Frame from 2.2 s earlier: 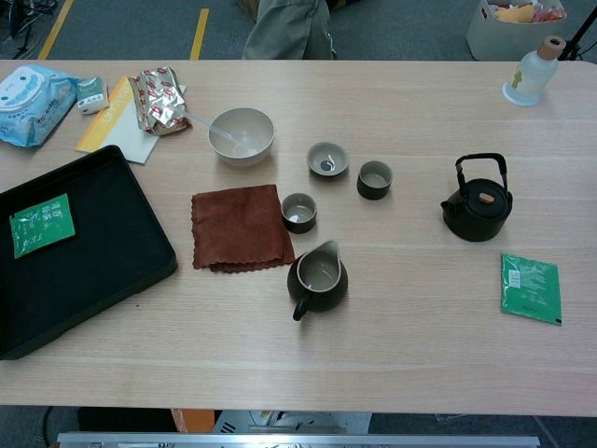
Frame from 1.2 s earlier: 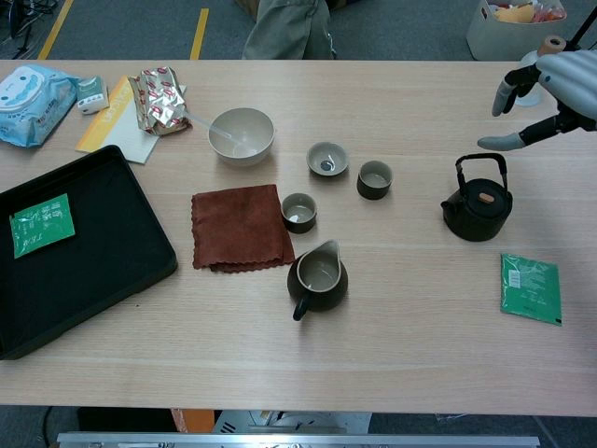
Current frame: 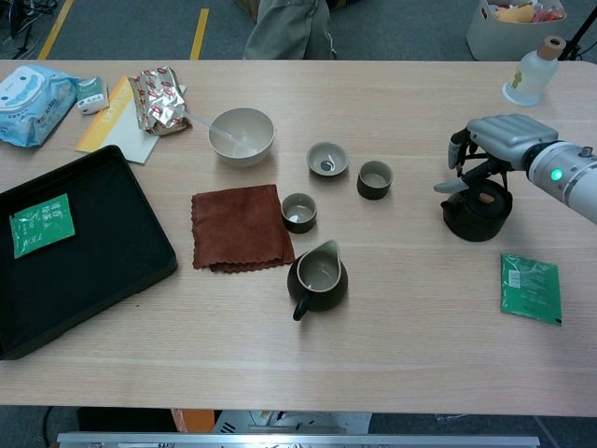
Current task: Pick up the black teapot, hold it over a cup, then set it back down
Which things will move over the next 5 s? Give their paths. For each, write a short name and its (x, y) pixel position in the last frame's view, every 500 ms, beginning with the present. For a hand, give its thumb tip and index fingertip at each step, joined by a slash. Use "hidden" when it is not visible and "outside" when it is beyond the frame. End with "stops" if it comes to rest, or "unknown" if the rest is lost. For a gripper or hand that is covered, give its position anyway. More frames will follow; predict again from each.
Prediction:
black teapot: (479, 205) (481, 208) (482, 209) (482, 210) (482, 211) (481, 211) (478, 208) (476, 203) (476, 196) (478, 176) (468, 152)
five-fingered robot hand: (436, 189)/(452, 167) (445, 190)/(463, 172) (449, 191)/(466, 173) (463, 201)/(480, 180) (467, 207)/(484, 182) (463, 208)/(485, 181) (458, 203)/(485, 176) (454, 189)/(486, 170) (450, 163)/(487, 160) (463, 130)/(488, 138) (454, 102)/(473, 112)

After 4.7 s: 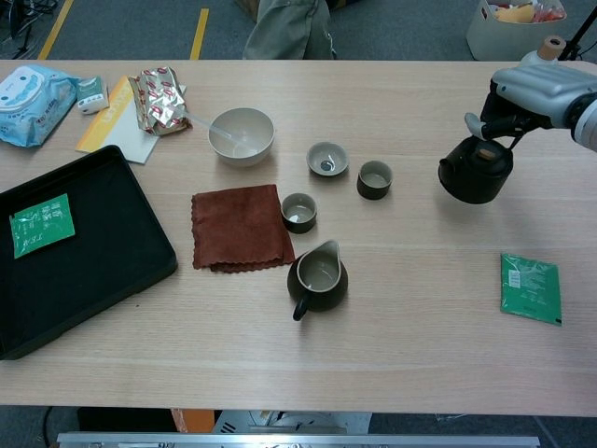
black teapot: (478, 165) (461, 143) (431, 126) (422, 123) (415, 131) (417, 129) (415, 129) (414, 127) (412, 130) (413, 137) (427, 141)
five-fingered robot hand: (467, 116)/(486, 126) (446, 93)/(465, 103) (409, 87)/(428, 94) (391, 95)/(412, 99) (380, 113)/(399, 113) (380, 115)/(400, 114) (377, 119)/(398, 117) (376, 119)/(396, 116) (375, 121)/(395, 118) (379, 121)/(398, 119) (401, 109)/(421, 112)

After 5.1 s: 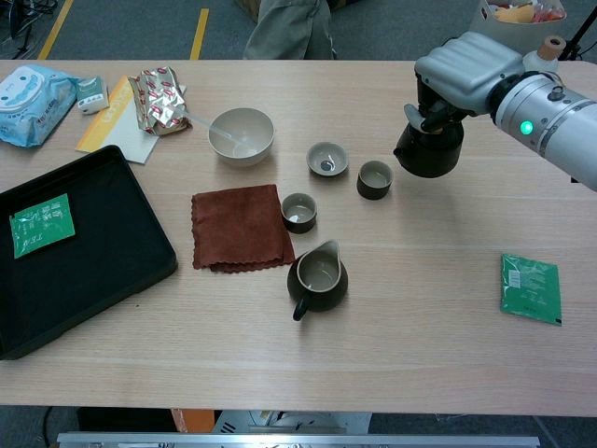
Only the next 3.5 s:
black teapot: (430, 142) (456, 175) (459, 189) (454, 192) stops
five-fingered robot hand: (407, 106)/(426, 110) (440, 138)/(459, 140) (446, 156)/(463, 155) (446, 167)/(459, 158) (446, 170)/(447, 156) (474, 146)/(462, 128) (516, 114)/(497, 89) outside

